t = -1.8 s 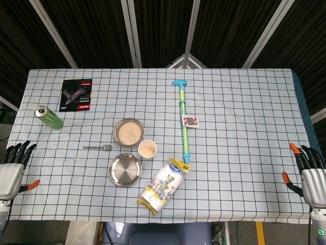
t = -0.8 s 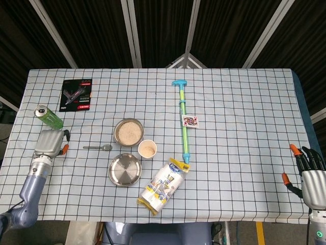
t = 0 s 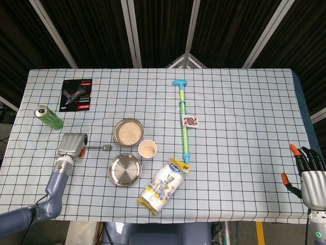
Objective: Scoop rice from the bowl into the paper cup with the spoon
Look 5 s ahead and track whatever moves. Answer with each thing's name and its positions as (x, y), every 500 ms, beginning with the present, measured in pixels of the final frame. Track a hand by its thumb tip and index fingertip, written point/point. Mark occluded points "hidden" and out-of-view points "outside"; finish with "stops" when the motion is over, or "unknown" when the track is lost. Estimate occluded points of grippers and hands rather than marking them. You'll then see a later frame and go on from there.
metal spoon: (99, 148) (99, 148) (99, 148) (99, 149) (97, 145) (99, 136) (107, 128) (115, 124) (120, 121) (125, 120) (128, 123)
left robot hand: (84, 149)/(86, 144) (87, 148)/(88, 145) (88, 149)/(88, 146) (88, 149)/(89, 146) (86, 145)/(86, 142) (89, 135)/(89, 132) (98, 127)/(99, 123) (108, 120)/(111, 118) (113, 116)/(115, 113) (118, 114)/(120, 110) (120, 114)/(123, 110)

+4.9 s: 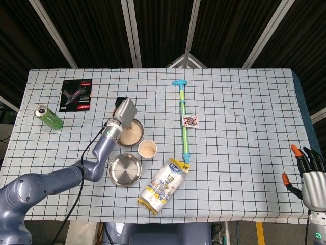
metal spoon: (127, 121) (130, 127) (128, 131) (125, 132) (123, 132) (119, 130) (120, 129) (128, 131) (139, 137) (142, 137) (144, 135)
left robot hand: (119, 113)/(122, 109) (123, 119)/(125, 115) (121, 124)/(123, 121) (118, 128)/(120, 125) (114, 128)/(116, 125) (109, 128)/(111, 125) (110, 126)/(112, 124) (118, 127)/(120, 124) (130, 131)/(132, 128) (135, 130)/(138, 127) (138, 126)/(141, 124)

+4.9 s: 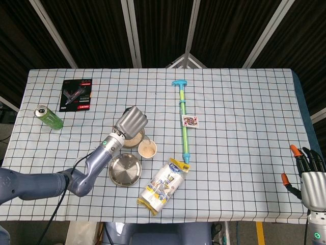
metal spoon: (143, 135) (146, 138) (146, 140) (147, 139) (149, 140) (148, 143) (146, 140) (145, 138) (142, 135) (133, 136) (111, 159)
left robot hand: (137, 126)/(141, 124) (140, 127)/(144, 124) (140, 128)/(145, 125) (140, 126)/(145, 123) (140, 125)/(145, 122) (140, 126)/(145, 124) (138, 125)/(143, 121) (137, 125)/(142, 120) (134, 124)/(139, 120) (127, 130)/(131, 126) (101, 153)/(106, 146)

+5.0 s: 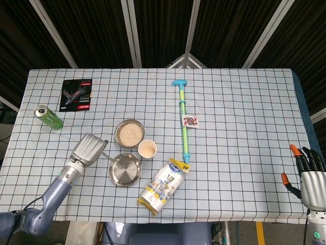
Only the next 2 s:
metal spoon: (111, 159) (114, 166) (118, 165) stops
left robot hand: (101, 153)/(106, 146) (105, 162)/(108, 157) (103, 165)/(106, 159) (90, 163)/(92, 145) (61, 169)/(62, 135)

